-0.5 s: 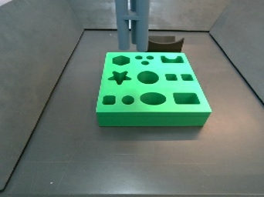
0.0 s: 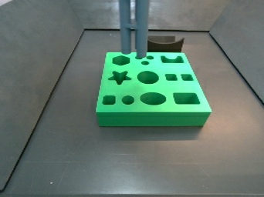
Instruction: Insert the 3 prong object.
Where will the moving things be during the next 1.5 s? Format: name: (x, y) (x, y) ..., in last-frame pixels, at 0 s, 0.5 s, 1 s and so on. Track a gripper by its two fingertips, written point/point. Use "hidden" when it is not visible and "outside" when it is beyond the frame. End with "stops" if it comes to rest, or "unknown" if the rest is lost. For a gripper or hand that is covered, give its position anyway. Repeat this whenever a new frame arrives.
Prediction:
blue three-prong peg: (134, 15) (147, 24) (153, 28) (147, 28)
robot gripper: outside (128, 2)/(166, 3) (139, 7)/(172, 13) (135, 8)/(162, 16)

